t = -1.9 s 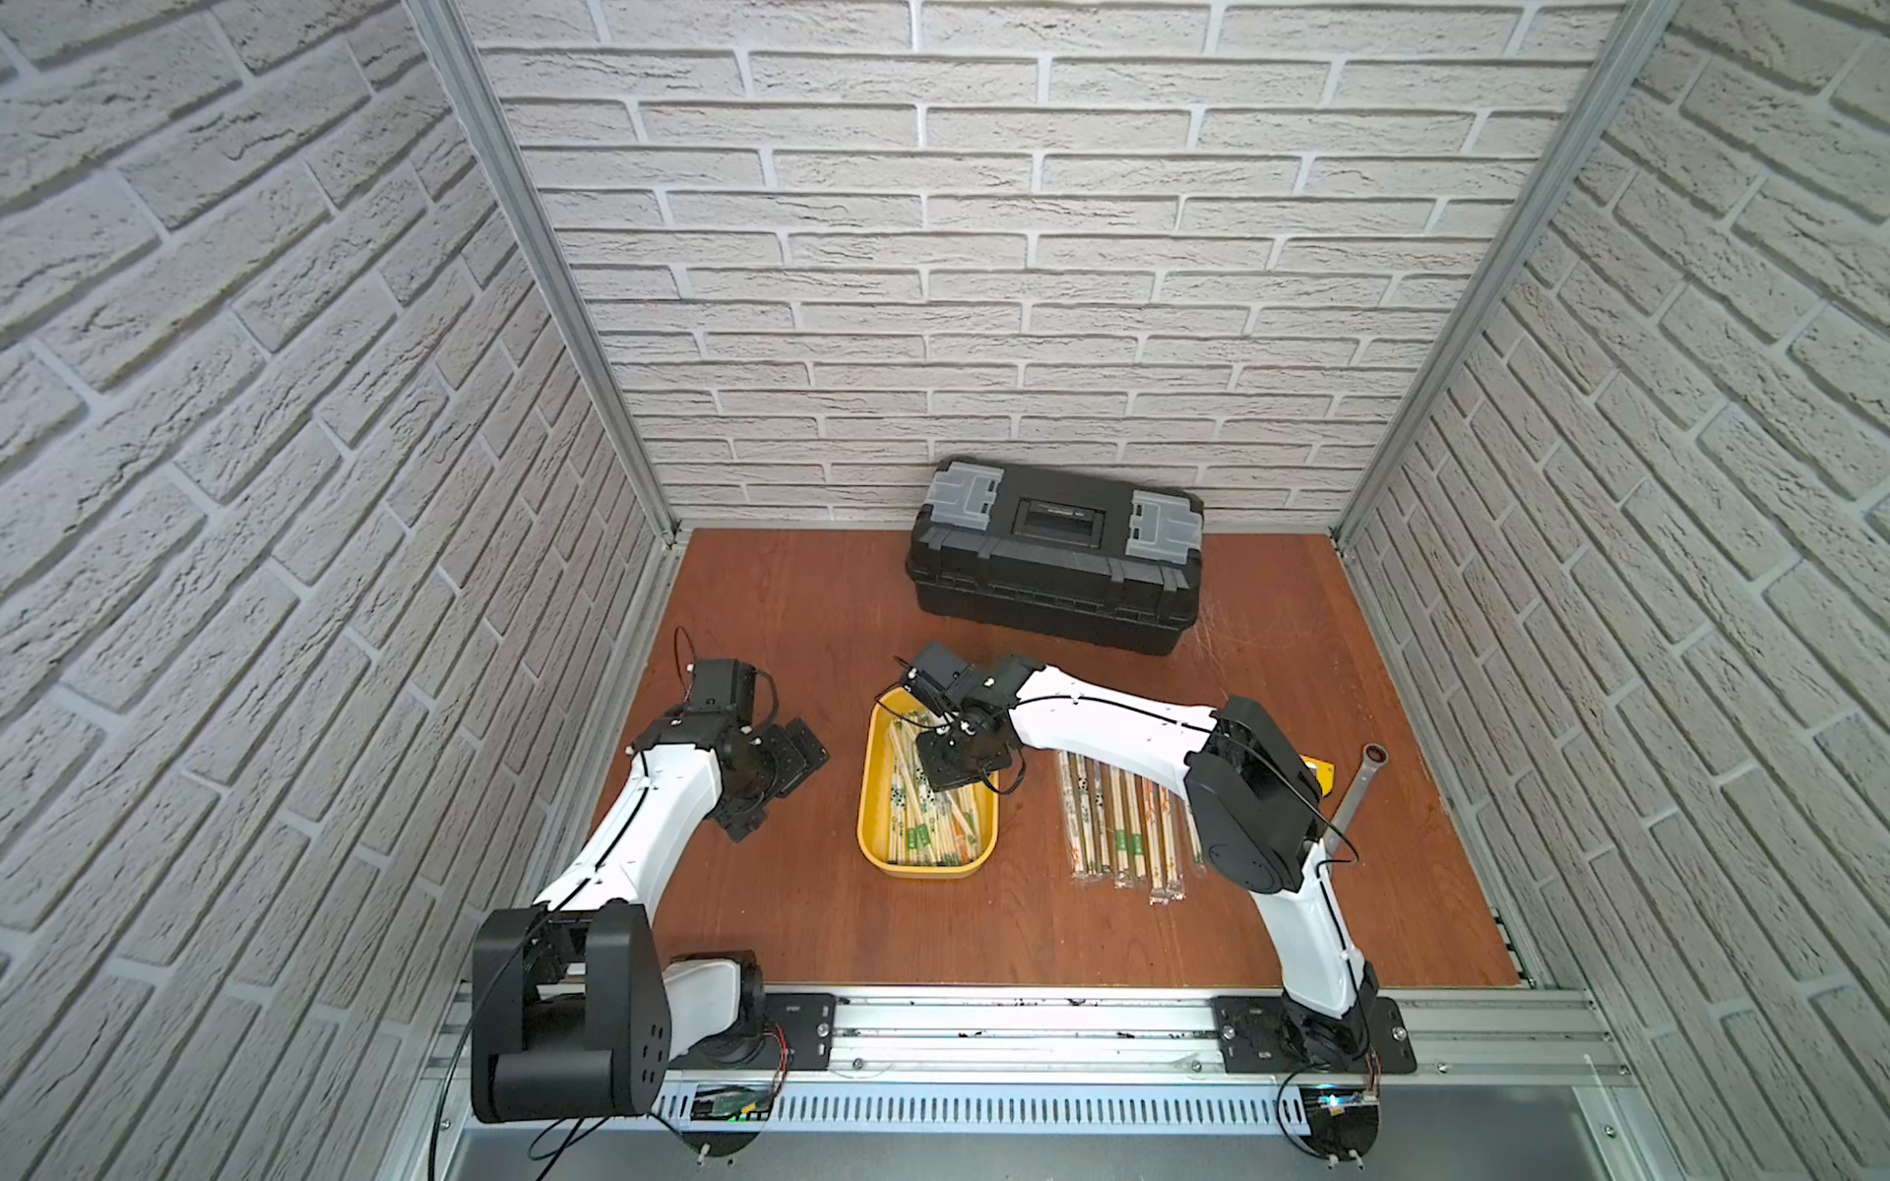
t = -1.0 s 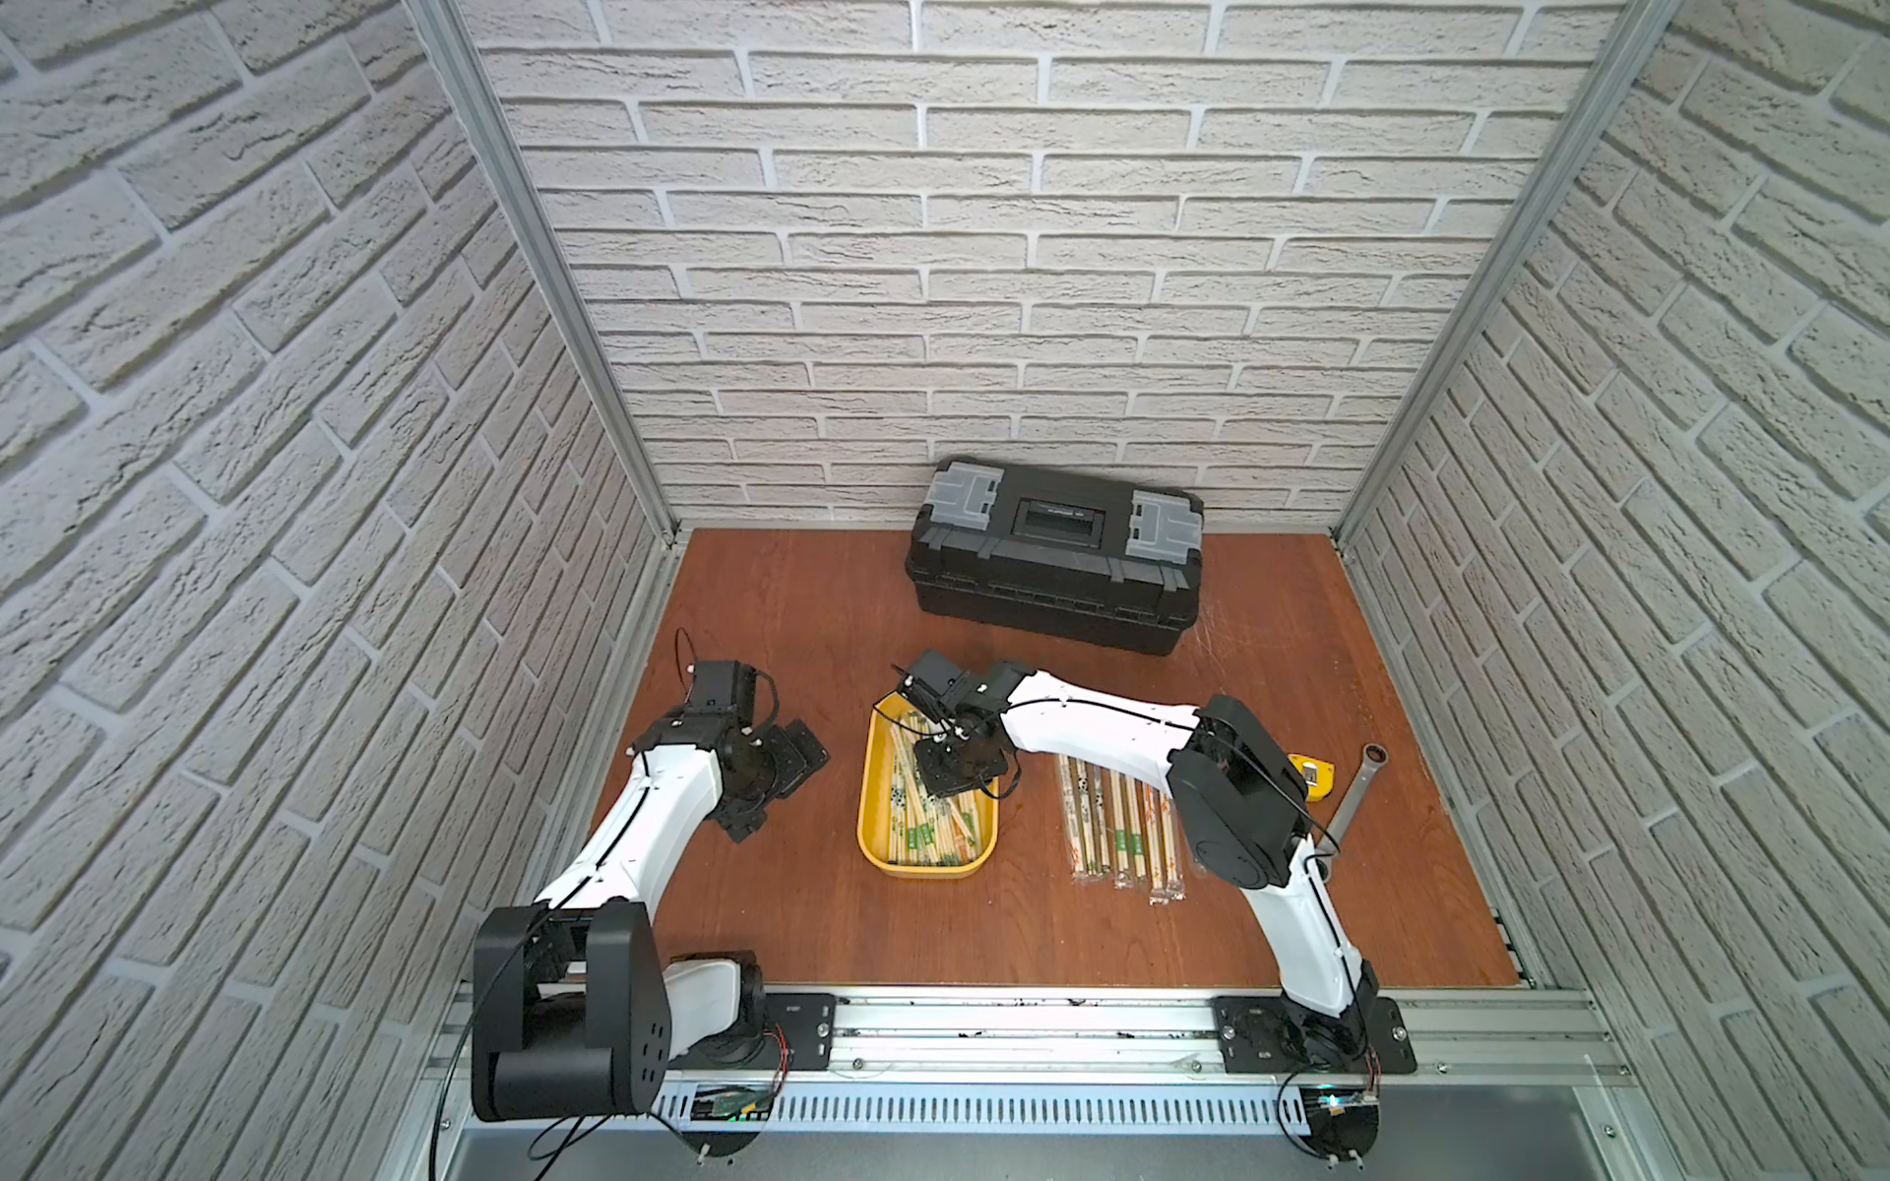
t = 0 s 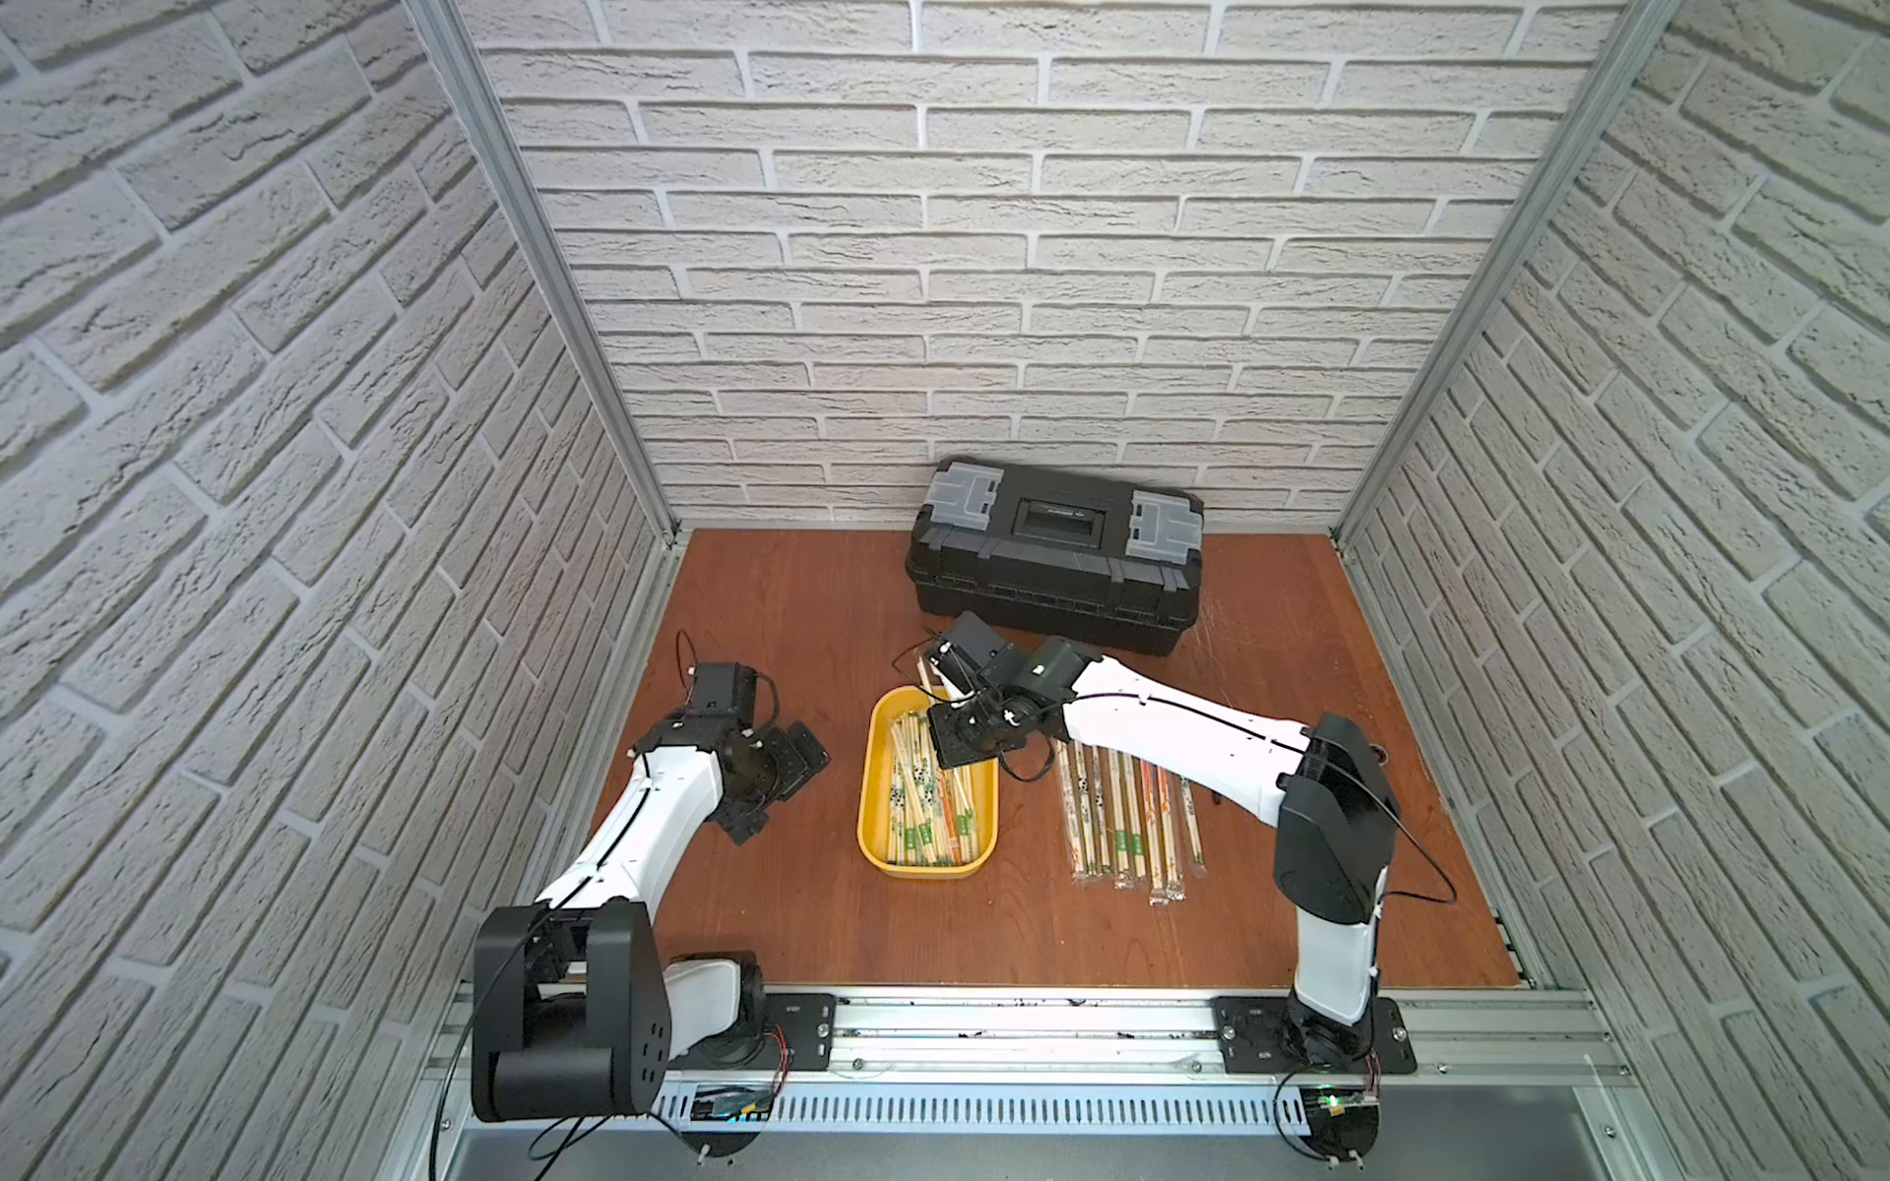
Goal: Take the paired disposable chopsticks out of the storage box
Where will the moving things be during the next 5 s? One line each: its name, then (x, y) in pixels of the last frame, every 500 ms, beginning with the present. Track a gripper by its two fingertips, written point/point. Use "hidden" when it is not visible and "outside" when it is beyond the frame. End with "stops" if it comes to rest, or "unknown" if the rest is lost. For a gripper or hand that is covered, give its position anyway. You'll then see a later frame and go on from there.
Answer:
wrapped chopstick pair: (948, 738) (1010, 758) (1039, 771) (1047, 779) stops
robot's right gripper: (946, 746)/(948, 745) (1024, 762)/(1026, 762) (1036, 781)/(1038, 781) (1047, 788)/(1049, 788) (1046, 786)/(1059, 786) (1024, 763)/(1038, 764) (954, 760)/(969, 758) (918, 786)/(932, 783) (913, 796)/(927, 791) stops

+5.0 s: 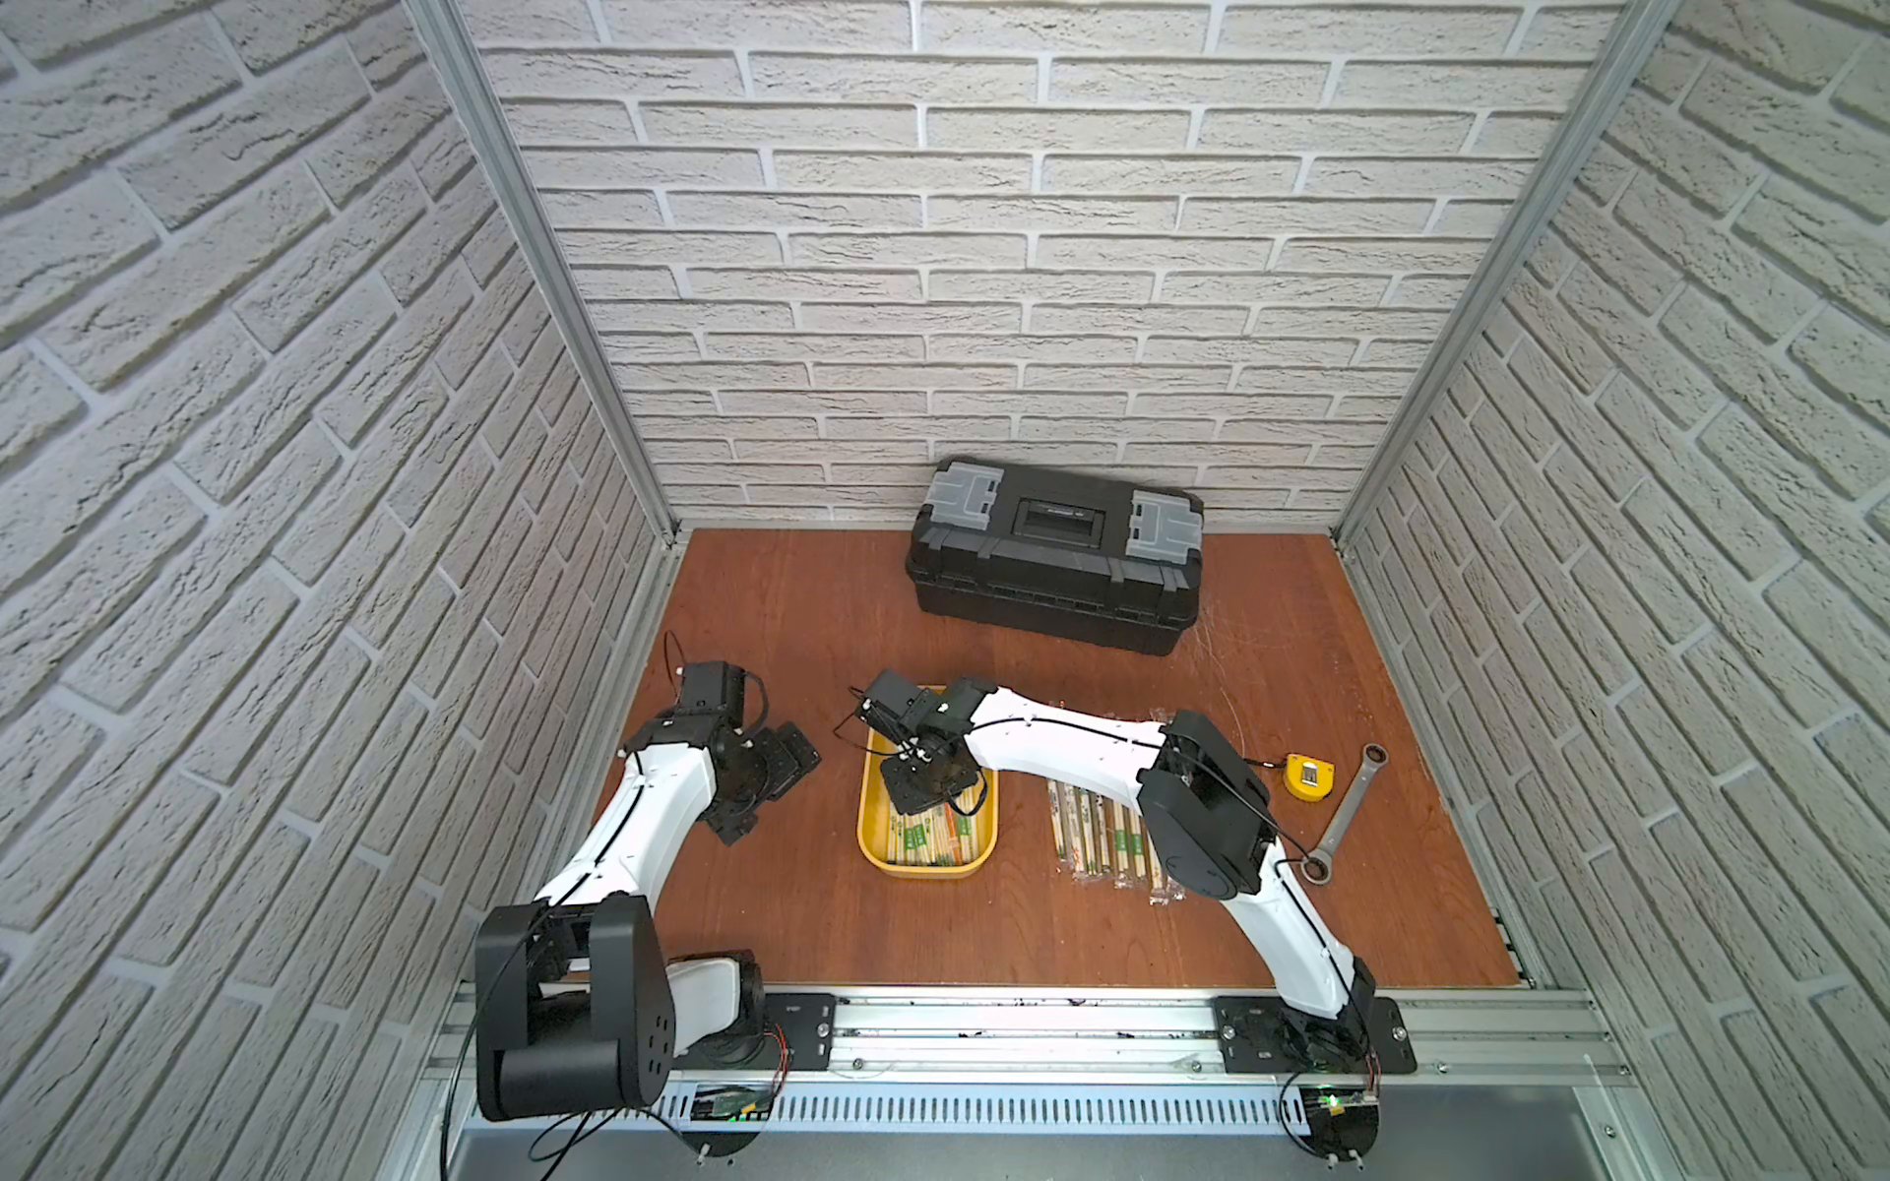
wrapped chopstick pair: (918, 785) (918, 785) (918, 785) (927, 771) (940, 755) (969, 741) (973, 746) (1010, 747) (1028, 766) (1038, 779) (1043, 784)
robot's right gripper: (908, 801)/(922, 795) (906, 800)/(918, 795) (910, 802)/(919, 798) (914, 791)/(918, 790) (938, 761)/(941, 760) (968, 748)/(970, 749) (963, 757)/(965, 758) (1008, 746)/(1009, 746) (1024, 770)/(1026, 771) (1033, 786)/(1037, 786) (1038, 791)/(1049, 792)

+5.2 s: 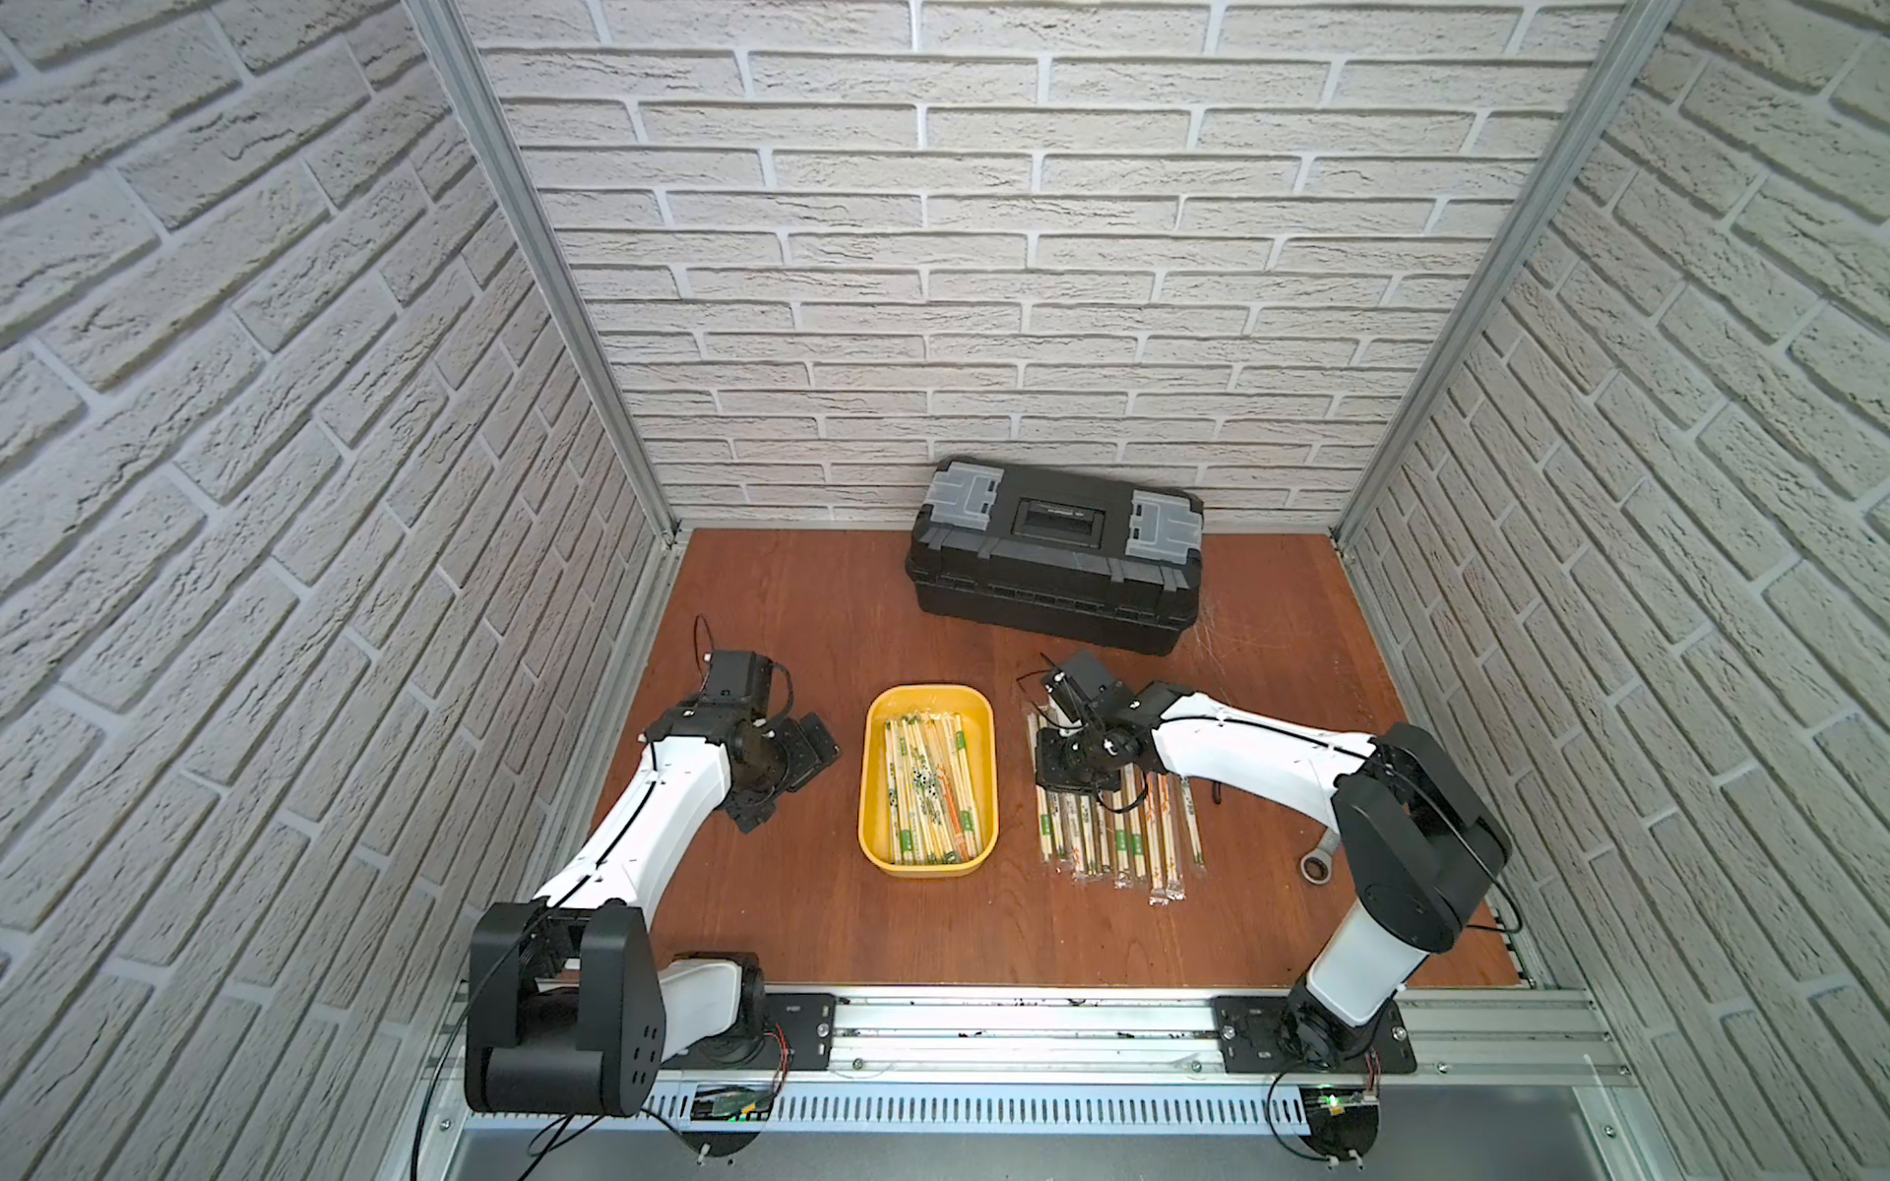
wrapped chopstick pair: (933, 785) (933, 785) (933, 785) (933, 785) (933, 785) (933, 785) (933, 785) (939, 759) (983, 729) (1000, 750) (1017, 770)
robot's right gripper: (1037, 781)/(1049, 782) (984, 735)/(996, 734) (938, 771)/(951, 767) (925, 784)/(937, 779) (927, 792)/(937, 787) (926, 793)/(939, 787) (929, 790)/(932, 789) (934, 755)/(937, 754) (978, 728)/(981, 728) (1022, 757)/(1025, 757) (1021, 774)/(1023, 774)

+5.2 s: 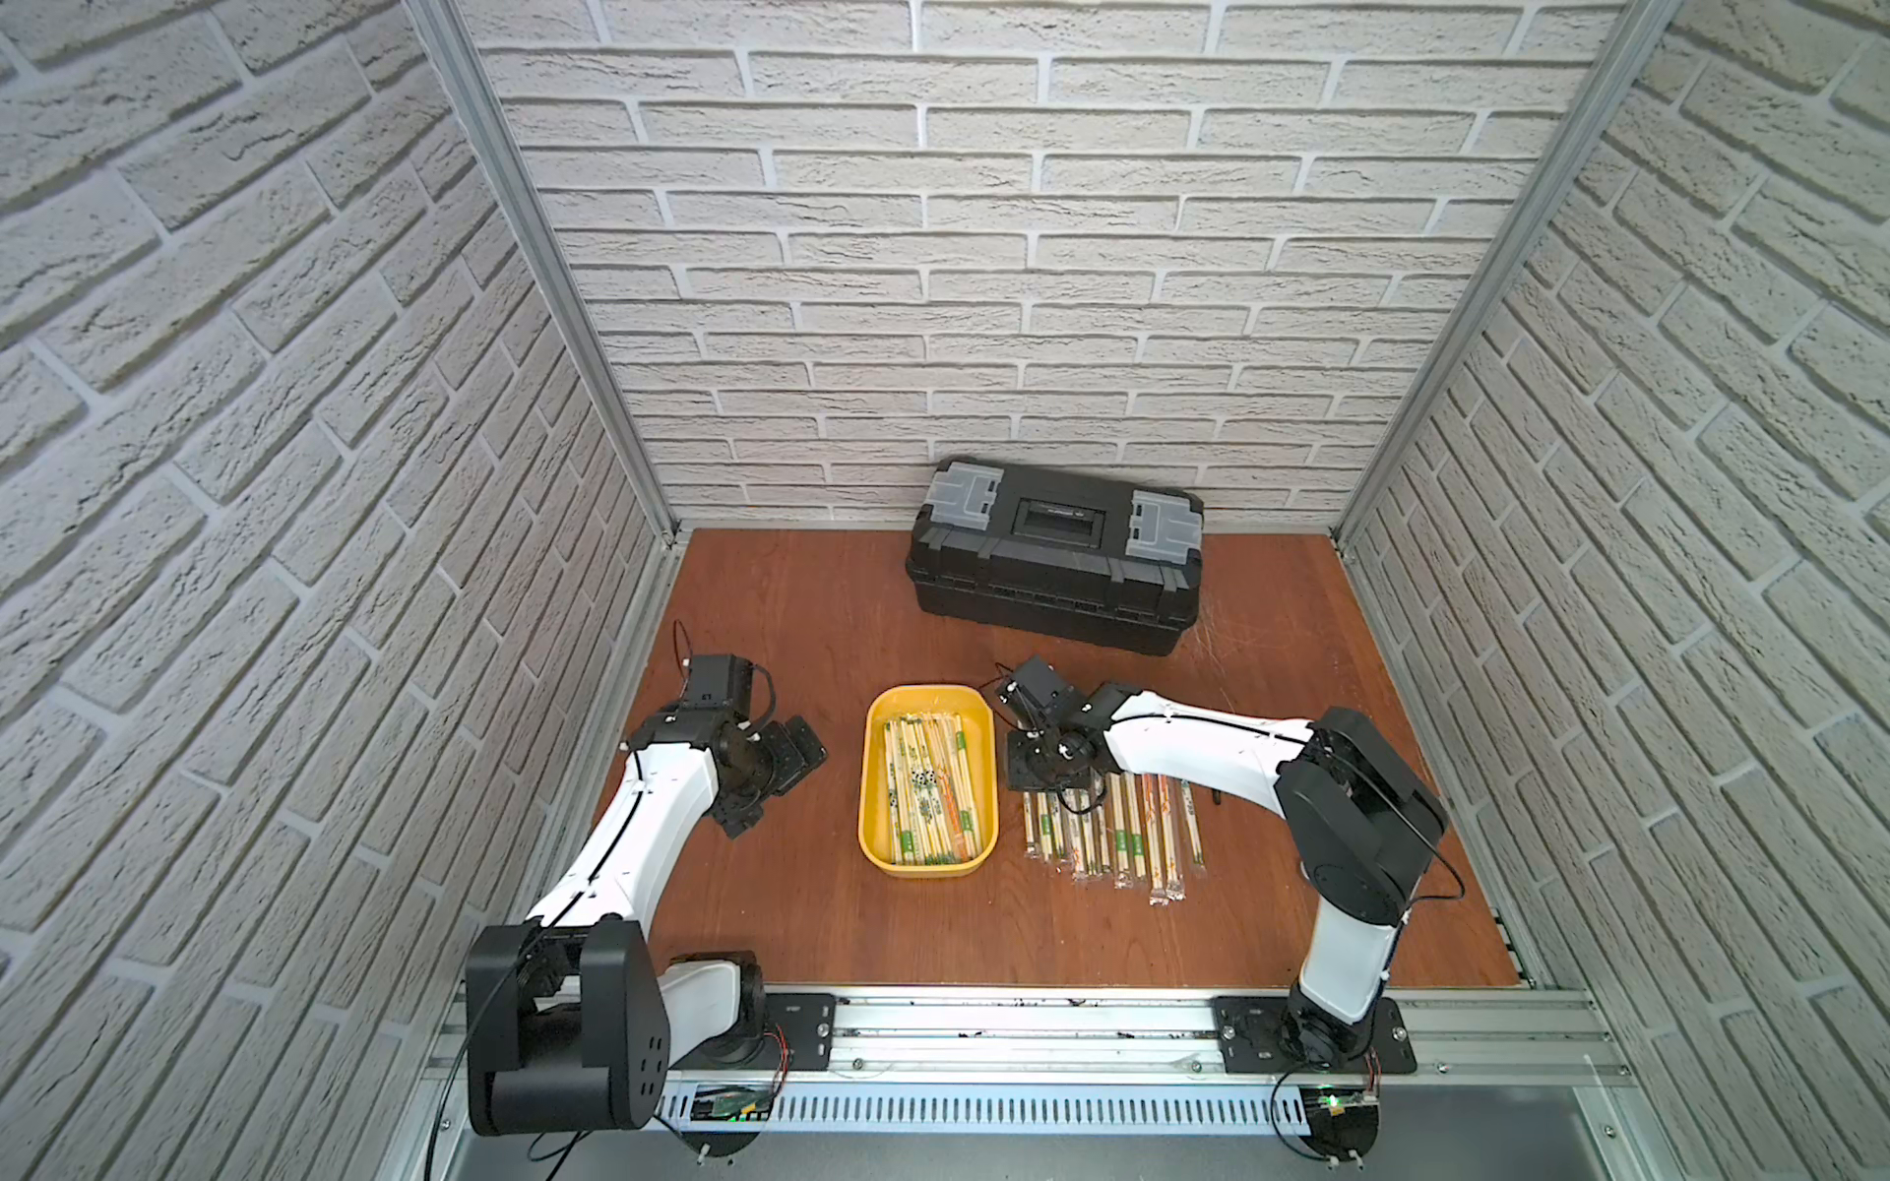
yellow storage box: (930, 779) (930, 779) (910, 779) (875, 779) stops
orange-printed wrapped chopstick pair: (954, 785) (954, 785) (934, 785) (901, 785) (895, 785) (895, 785) (895, 785) (895, 785) (893, 783) (887, 772) (888, 748)
wrapped chopstick pair: (912, 785) (912, 785) (893, 785) (860, 785) stops
robot's left gripper: (766, 809)/(824, 758) (766, 808)/(824, 758) (765, 808)/(824, 758) (764, 789)/(823, 740) (806, 770)/(869, 733) (854, 758)/(888, 744) (878, 754)/(900, 748) (881, 757)/(897, 753) (887, 757)/(895, 756) (886, 752)/(890, 751) (864, 705)/(869, 704)
robot's right gripper: (1021, 776)/(1025, 777) (1020, 784)/(1034, 784) (998, 789)/(1012, 788) (943, 785)/(957, 785) (968, 792)/(981, 791) (1006, 772)/(1027, 773) (1014, 779)/(1036, 780) stops

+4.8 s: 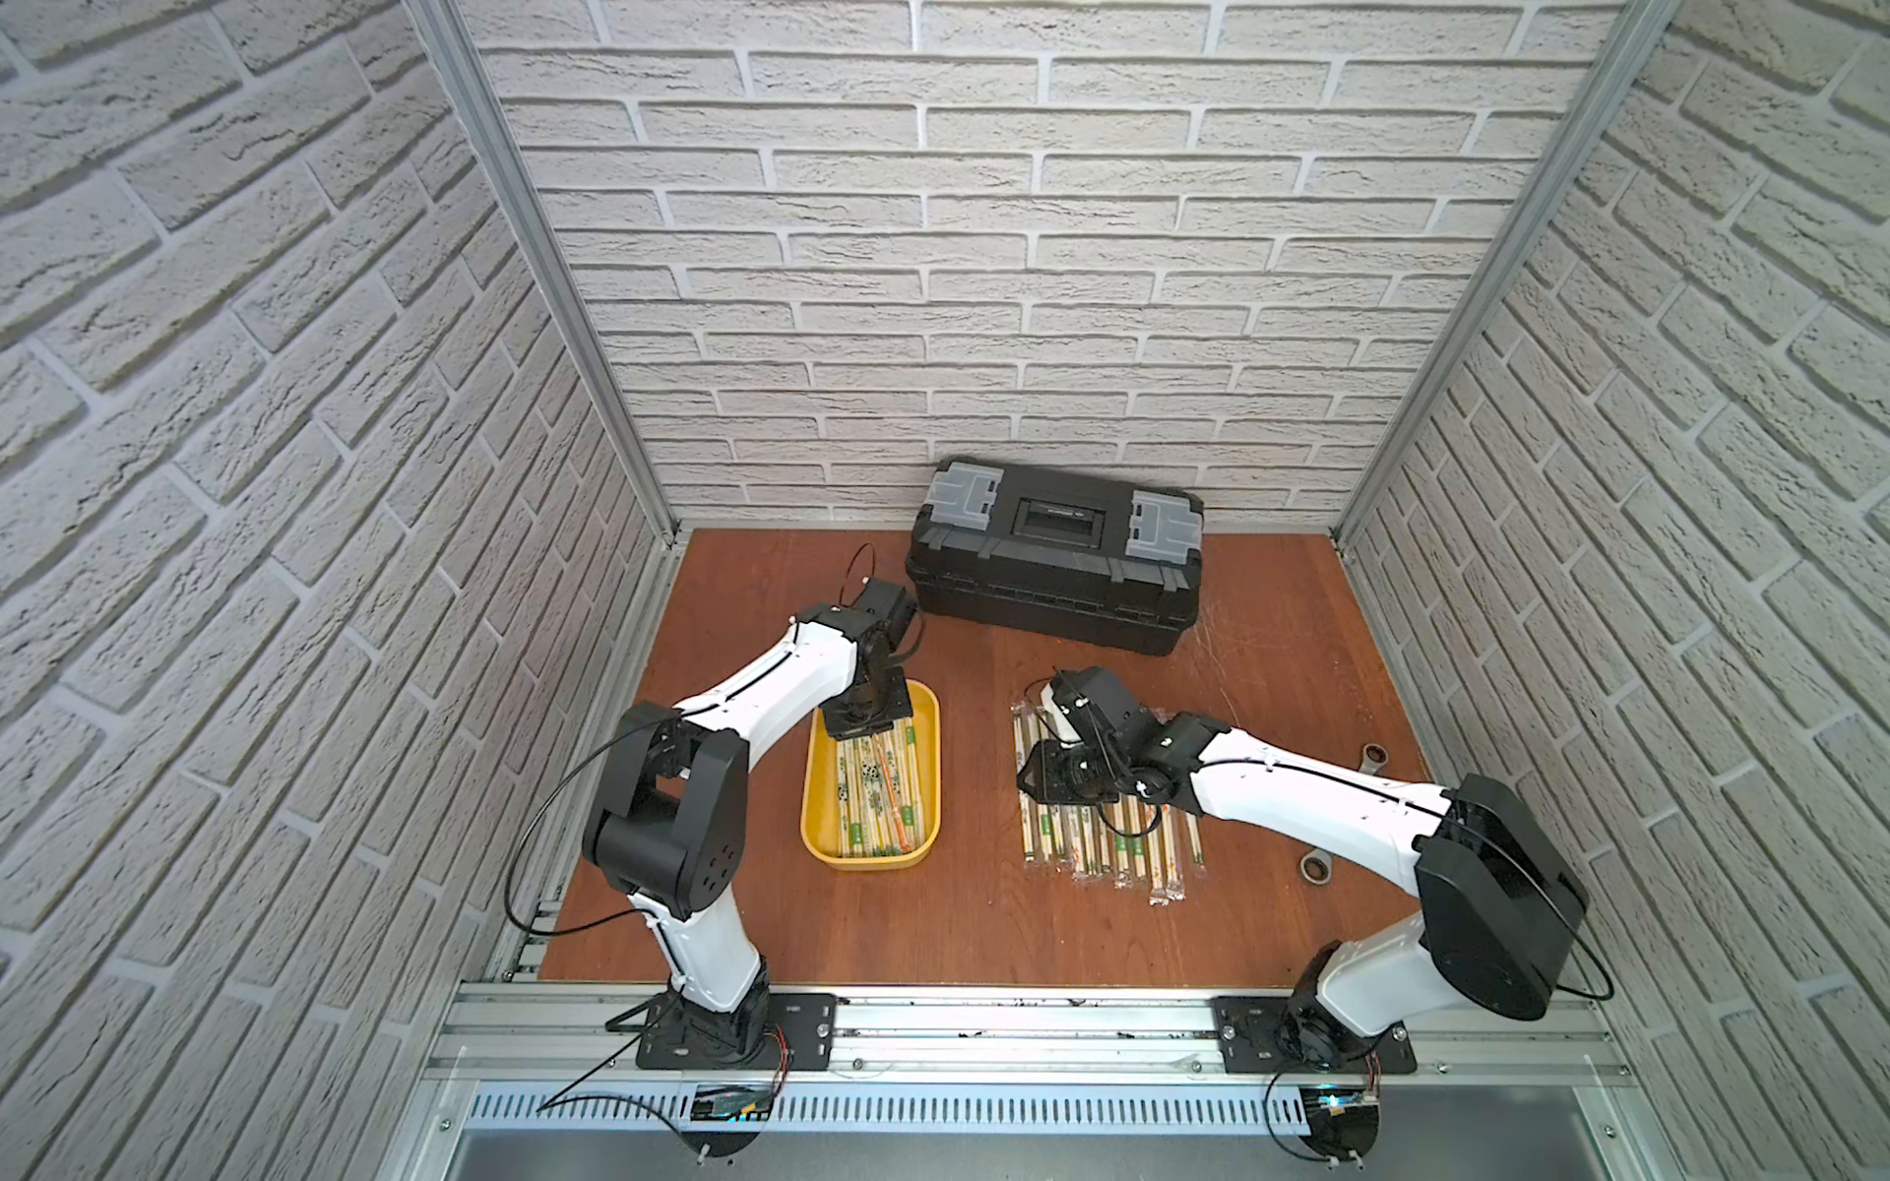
orange-printed wrapped chopstick pair: (883, 765) (895, 729) (989, 750) (1006, 766) stops
robot's left gripper: (873, 729)/(877, 728) (894, 683)/(898, 682) (984, 710)/(987, 710) (1005, 726)/(1009, 726) (1010, 739)/(1021, 738) (1000, 737)/(1030, 736) (925, 702)/(959, 697) (859, 745)/(880, 740) (837, 773)/(857, 768) (830, 785)/(850, 780) (837, 787)/(850, 784)
robot's right gripper: (1020, 781)/(1041, 782) (1025, 773)/(1046, 775) (1070, 781)/(1090, 785) (1088, 796)/(1108, 800) (1086, 797)/(1107, 801) (1087, 795)/(1108, 799) (1081, 785)/(1102, 790) (1052, 784)/(1071, 787) stops

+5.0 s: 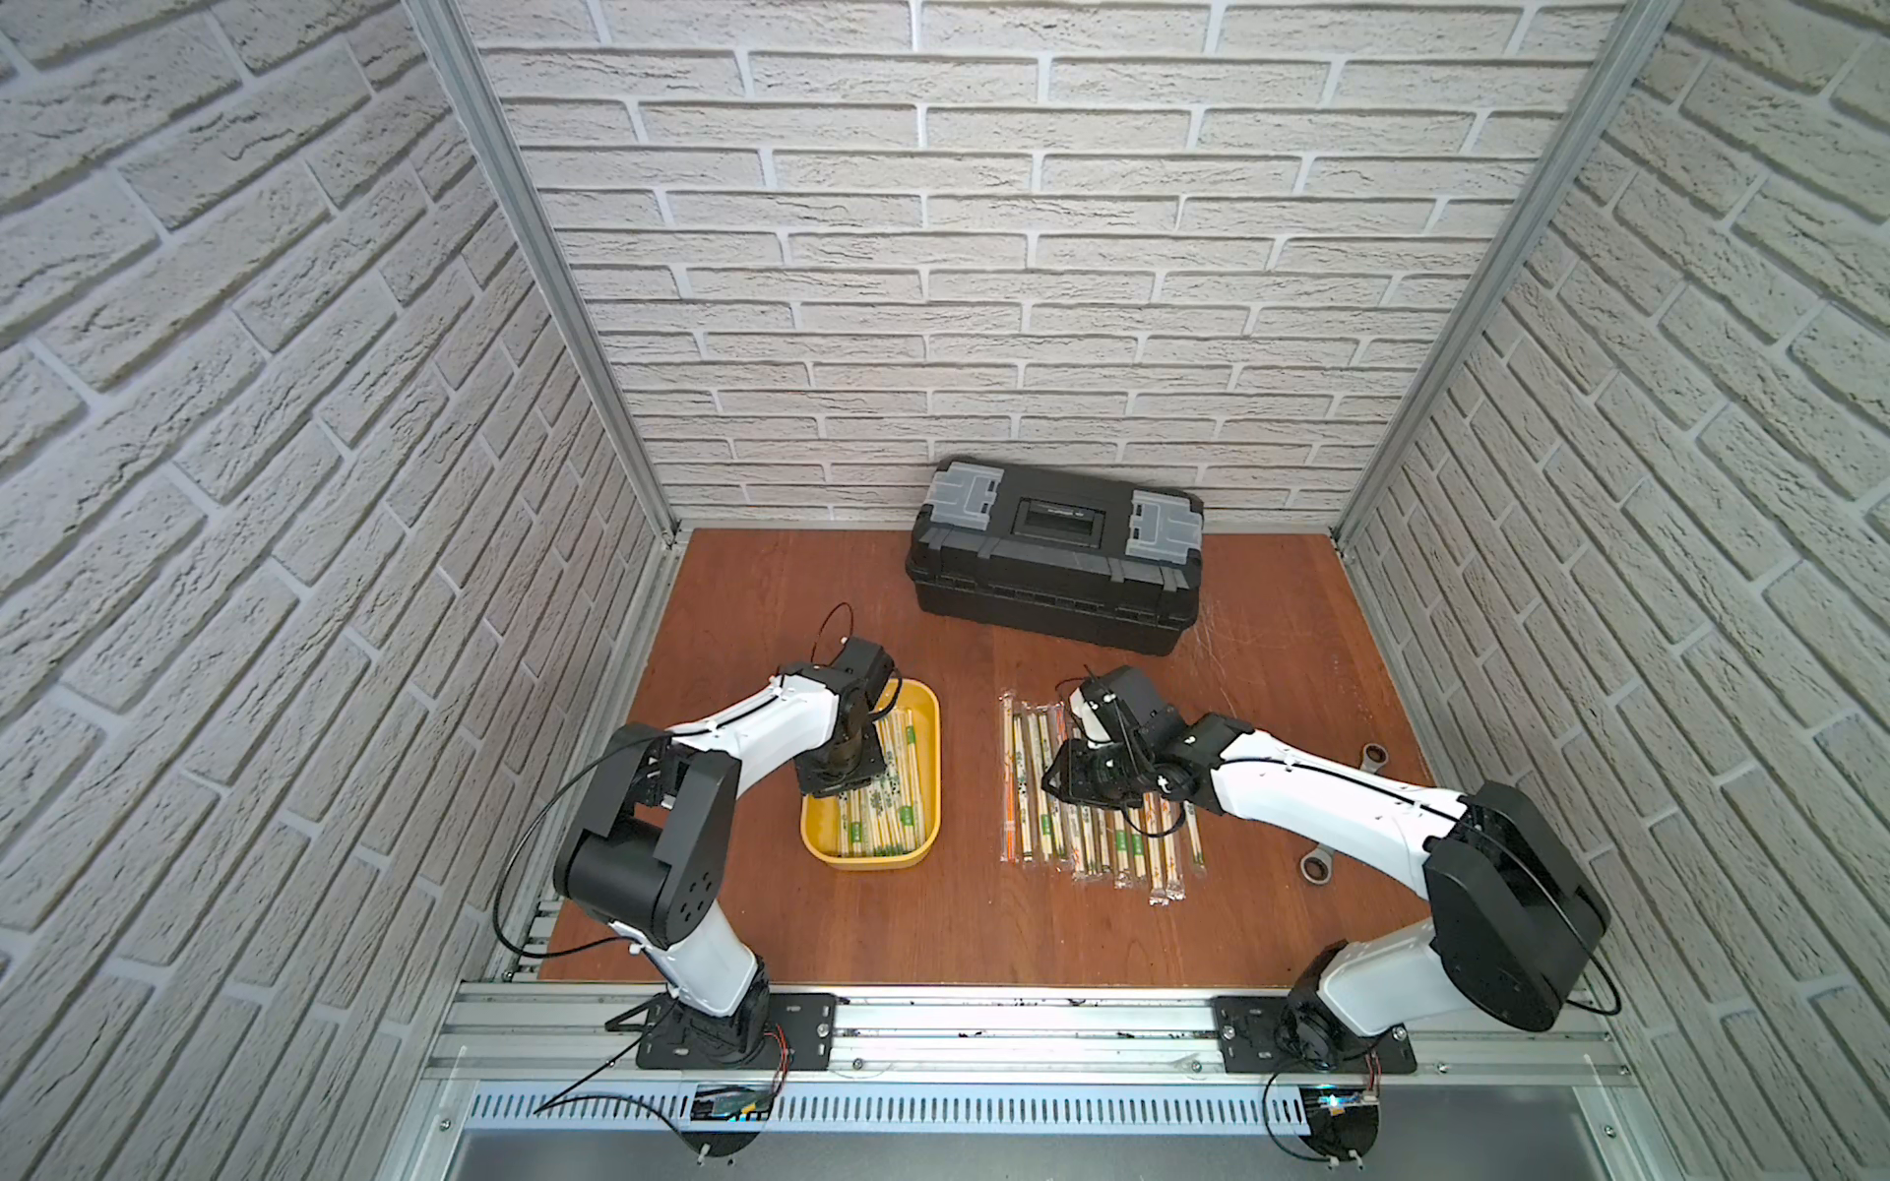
wrapped chopstick pair: (854, 782) (851, 780) (839, 759) (864, 726) (952, 735) (993, 758) (998, 777) stops
robot's left gripper: (836, 788)/(850, 784) (842, 785)/(845, 784) (836, 758)/(839, 757) (870, 705)/(873, 705) (963, 721)/(966, 721) (996, 745)/(999, 745) (997, 769)/(1000, 769) (989, 765)/(1015, 763) (937, 728)/(966, 723) (833, 767)/(857, 758) (839, 776)/(853, 771)

